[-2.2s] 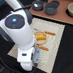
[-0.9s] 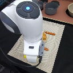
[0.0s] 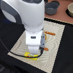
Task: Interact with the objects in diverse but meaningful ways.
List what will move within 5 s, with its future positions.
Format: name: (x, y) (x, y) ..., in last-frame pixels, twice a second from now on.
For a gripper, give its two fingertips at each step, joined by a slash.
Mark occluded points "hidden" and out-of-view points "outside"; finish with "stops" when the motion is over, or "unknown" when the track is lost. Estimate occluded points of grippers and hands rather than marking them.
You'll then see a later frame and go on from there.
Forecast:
gripper: (36, 49)/(37, 38) (38, 42)/(38, 32) (42, 38)/(41, 29) (44, 36)/(42, 27) (43, 37)/(42, 28) (42, 39)/(40, 30) (41, 39)/(40, 30) (41, 40)/(40, 31) (41, 41)/(40, 32) (41, 41)/(40, 32) (41, 39)/(40, 34)

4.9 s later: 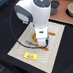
toy bread loaf: (40, 37) (40, 37) (40, 36) (42, 28) (40, 21) (38, 18) (36, 18) (34, 18) (30, 20) (25, 25) (20, 31)
gripper: (41, 39)/(40, 34) (41, 39)/(40, 34) (42, 39)/(41, 33) (45, 30)/(44, 25) (42, 22)/(41, 17) (39, 19)/(38, 15) (37, 18)/(36, 14) (36, 18)/(35, 14) (31, 21)/(31, 17) (26, 25)/(26, 21) (21, 31)/(21, 26)

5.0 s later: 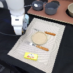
gripper: (21, 31)/(21, 26) (21, 32)/(21, 26) (23, 28)/(23, 21) (28, 21)/(27, 15) (30, 14)/(30, 9) (29, 13)/(29, 7) (28, 14)/(28, 8) (26, 16)/(28, 10) (25, 17)/(28, 11) (25, 18)/(28, 12) (25, 20)/(28, 15)

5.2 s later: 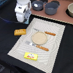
light blue milk carton: (26, 19) (26, 19) (28, 18) (33, 17) (37, 19) (42, 22) (45, 24) (46, 25) stops
gripper: (24, 22)/(28, 16) (25, 22)/(27, 18) (26, 21)/(28, 18) (31, 17)/(33, 13) (36, 19)/(38, 15) (40, 24)/(42, 20) (44, 27)/(46, 22) (46, 25)/(49, 19) (48, 16)/(51, 10) (50, 6)/(53, 0) (49, 6)/(52, 1)

